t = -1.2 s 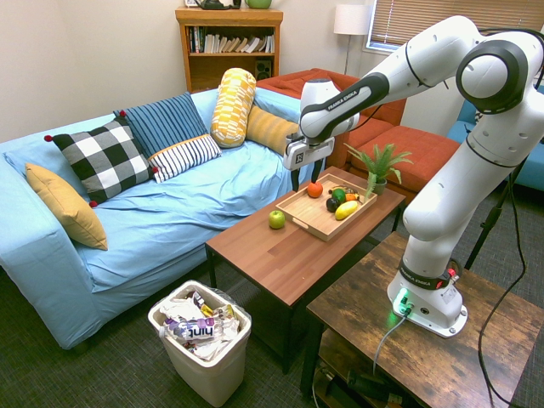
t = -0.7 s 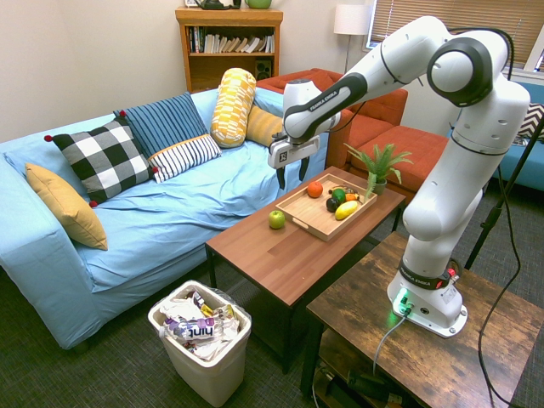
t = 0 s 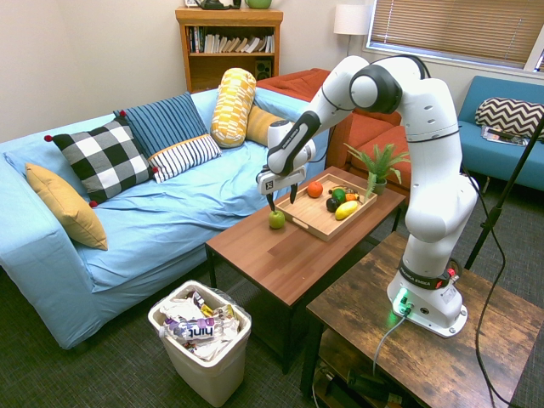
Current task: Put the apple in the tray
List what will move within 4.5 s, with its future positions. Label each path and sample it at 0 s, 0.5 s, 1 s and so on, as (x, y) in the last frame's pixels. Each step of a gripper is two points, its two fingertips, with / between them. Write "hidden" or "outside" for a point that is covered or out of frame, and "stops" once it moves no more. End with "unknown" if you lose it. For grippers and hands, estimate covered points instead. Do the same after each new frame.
green apple: (276, 219) (276, 219) (276, 219) (276, 219) (281, 217) (300, 211) (317, 207) (315, 209) stops
robot gripper: (273, 211)/(292, 203) (271, 219)/(289, 211) (269, 225)/(287, 217) (269, 225)/(286, 219) (275, 222)/(290, 216) (294, 216)/(309, 211) (310, 212)/(326, 206) stops

